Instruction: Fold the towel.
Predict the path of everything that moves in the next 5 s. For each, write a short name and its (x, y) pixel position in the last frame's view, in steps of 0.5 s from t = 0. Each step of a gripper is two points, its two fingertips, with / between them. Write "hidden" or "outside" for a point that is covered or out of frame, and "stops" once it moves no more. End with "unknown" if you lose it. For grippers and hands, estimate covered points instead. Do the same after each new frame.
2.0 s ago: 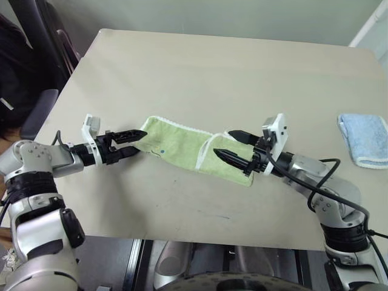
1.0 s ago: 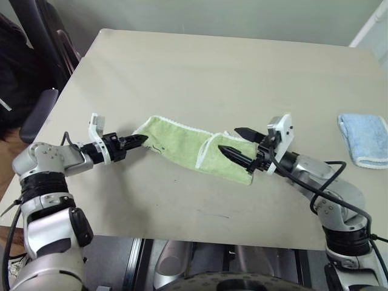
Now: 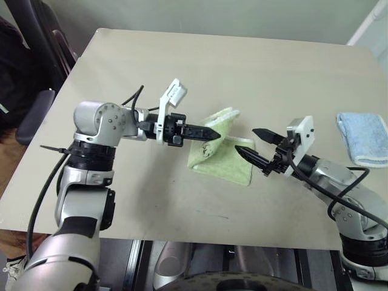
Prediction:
green towel: (221, 149) (221, 149) (238, 156) (236, 159) (234, 157) (236, 160) stops
left gripper: (221, 135)/(219, 137) (221, 136)/(219, 137) (253, 168)/(250, 169) (257, 176)/(255, 177) (254, 156)/(252, 158) (253, 177)/(251, 178) (258, 177)/(255, 176) (267, 173)/(262, 163) (265, 165)/(258, 152) (262, 158)/(254, 142) (235, 128)/(229, 111)
right gripper: (235, 145)/(252, 130) (235, 145)/(253, 129) (262, 153)/(280, 134) (271, 153)/(288, 131) (270, 158)/(286, 135) (270, 159)/(287, 135) (271, 158)/(288, 135) (271, 156)/(288, 134) (269, 155)/(287, 132) (268, 153)/(286, 130) (256, 149)/(265, 136)

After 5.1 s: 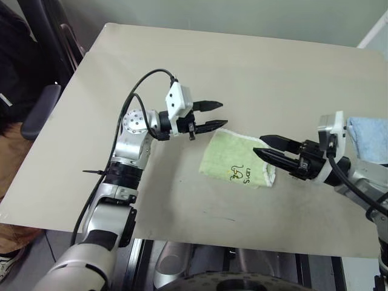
green towel: (237, 159) (236, 158) (233, 159) (231, 159) (231, 159) (232, 159) (236, 161) (240, 162) (245, 162) (250, 162) (251, 160)
left gripper: (228, 121)/(223, 104) (226, 133)/(225, 131) (227, 146)/(226, 144) (223, 153)/(221, 146) (208, 150)/(204, 136) (201, 152)/(195, 148) (209, 151)/(200, 157) (221, 155)/(212, 163) (233, 158)/(223, 167) (240, 161)/(231, 168) (238, 161)/(233, 164)
right gripper: (253, 149)/(259, 138) (244, 138)/(245, 136) (239, 139)/(241, 138) (235, 146)/(237, 145) (240, 148)/(247, 139) (242, 157)/(254, 141) (243, 163)/(258, 147) (242, 165)/(257, 147) (240, 168)/(256, 149) stops

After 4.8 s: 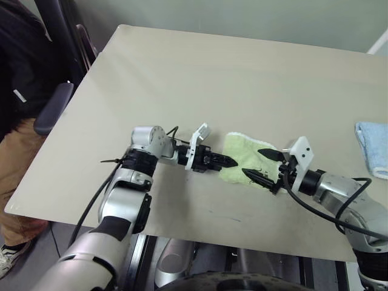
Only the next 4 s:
green towel: (252, 162) (250, 158) (198, 105) (137, 67) (107, 75) (106, 86) (104, 88) stops
left gripper: (238, 164)/(232, 167) (237, 156)/(233, 158) (189, 100)/(187, 103) (135, 61)/(134, 64) (106, 73)/(108, 77) (110, 88)/(112, 92) (128, 104)/(127, 107) (159, 126)/(156, 118) (193, 142)/(189, 116)
right gripper: (242, 169)/(258, 150) (242, 169)/(258, 150) (242, 163)/(258, 144) (241, 161)/(256, 142) (242, 165)/(255, 144) (244, 170)/(257, 148) (248, 168)/(261, 146) (255, 162)/(270, 142) (262, 156)/(278, 139)

